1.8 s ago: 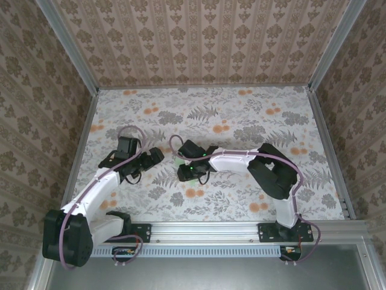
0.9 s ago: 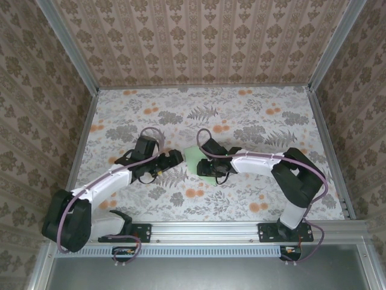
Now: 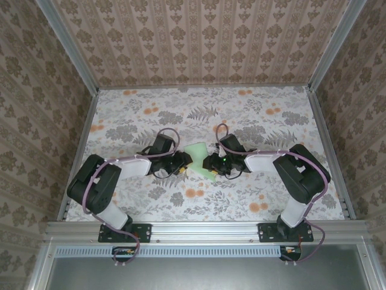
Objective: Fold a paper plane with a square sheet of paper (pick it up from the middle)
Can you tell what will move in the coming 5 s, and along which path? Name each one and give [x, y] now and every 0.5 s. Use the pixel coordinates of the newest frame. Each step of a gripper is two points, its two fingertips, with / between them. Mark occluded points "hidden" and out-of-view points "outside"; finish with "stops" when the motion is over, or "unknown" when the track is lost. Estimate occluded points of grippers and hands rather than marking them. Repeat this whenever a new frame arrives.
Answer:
green paper sheet: [198, 160] [198, 160] [198, 160] [200, 160] [201, 159] [202, 159] [201, 159] [198, 162] [196, 164] [195, 165] [193, 166]
robot's left gripper: [186, 167]/[191, 162] [188, 167]/[195, 161] [188, 167]/[194, 161] [195, 162]/[198, 159] [196, 162]/[196, 162] [197, 161]/[197, 161] [196, 161]/[196, 161] [184, 156]/[188, 152] [178, 164]/[182, 159] [189, 166]/[191, 163] [192, 165]/[194, 163]
robot's right gripper: [204, 167]/[210, 170] [204, 167]/[210, 170] [204, 167]/[210, 170] [203, 167]/[210, 169] [204, 168]/[215, 164] [203, 175]/[212, 168] [205, 169]/[211, 165] [204, 169]/[205, 168] [201, 171]/[201, 171] [199, 173]/[199, 173] [195, 173]/[196, 173]

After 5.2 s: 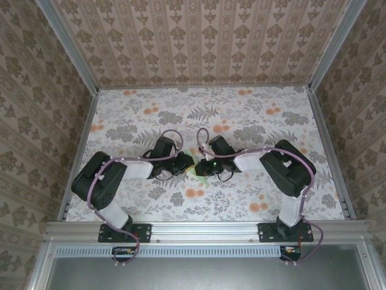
robot's right gripper: [195, 173]/[196, 173] [194, 173]/[198, 173] [197, 175]/[199, 175] [198, 178]/[199, 178] [197, 178]/[200, 179] [199, 180]/[202, 180] [200, 183]/[201, 183] stops

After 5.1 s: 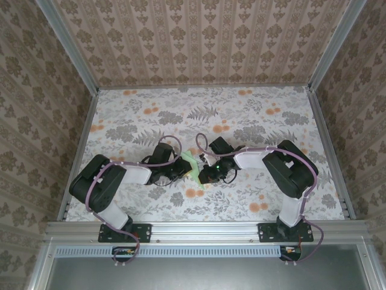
robot's right gripper: [199, 183]/[201, 183] [199, 183]/[200, 183] [198, 174]/[202, 174] [193, 181]/[194, 181] [192, 176]/[192, 176] [193, 179]/[193, 179] [193, 180]/[193, 180] [195, 184]/[195, 184] [198, 188]/[198, 188] [205, 196]/[205, 196] [197, 180]/[197, 180]

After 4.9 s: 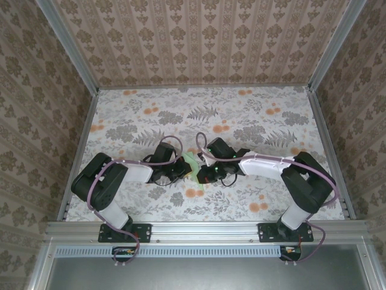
robot's left gripper: [191, 171]/[191, 171] [188, 167]/[190, 166] [188, 162]/[191, 161] [187, 165]/[189, 164] [180, 159]/[181, 158] [169, 150]/[170, 149] [188, 156]/[189, 156] [186, 158]/[186, 157] [177, 153]/[177, 153] [164, 150]/[167, 147] [159, 153]/[173, 146]
robot's right gripper: [198, 182]/[198, 182] [197, 182]/[197, 182] [197, 182]/[197, 182] [197, 182]/[197, 182] [198, 184]/[198, 183] [198, 183]/[198, 183] [198, 183]/[198, 183] [198, 184]/[198, 184] [198, 184]/[198, 184] [196, 184]/[199, 184] [206, 153]/[219, 154]

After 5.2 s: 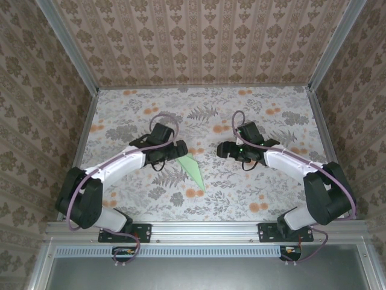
robot's left gripper: [163, 157]/[182, 150] [179, 164]/[199, 163] [179, 168]/[194, 166] [184, 167]/[189, 165] [193, 156]/[193, 155] [193, 159]/[193, 159] [188, 167]/[188, 167] stops
robot's right gripper: [218, 153]/[233, 156] [227, 154]/[245, 160] [227, 155]/[244, 161] [226, 157]/[243, 163] [227, 157]/[244, 163] [226, 151]/[241, 155] [200, 168]/[209, 168] [193, 173]/[205, 172] [192, 176]/[203, 175] [191, 179]/[200, 178] [191, 177]/[199, 176]

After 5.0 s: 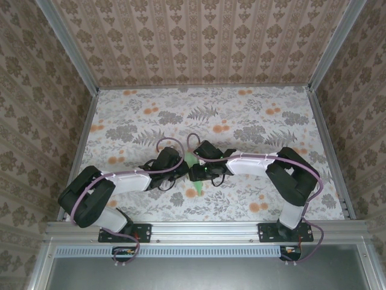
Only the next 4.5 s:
green paper sheet: [194, 169] [194, 169] [194, 169] [197, 168] [204, 166] [207, 166] [206, 160] [206, 140] [208, 131] [209, 133]
robot's left gripper: [186, 167]/[186, 167] [186, 167]/[186, 167] [186, 167]/[186, 167] [182, 167]/[187, 164] [164, 166]/[177, 158] [160, 169]/[175, 160] [159, 170]/[175, 160] [158, 172]/[175, 162] [157, 172]/[175, 164] [145, 162]/[165, 155]
robot's right gripper: [191, 177]/[199, 176] [193, 176]/[200, 175] [194, 175]/[199, 175] [200, 175]/[201, 175] [210, 169]/[213, 169] [210, 171]/[213, 171] [212, 170]/[213, 169] [208, 138]/[209, 138] [211, 139]/[214, 139] [209, 136]/[217, 135]

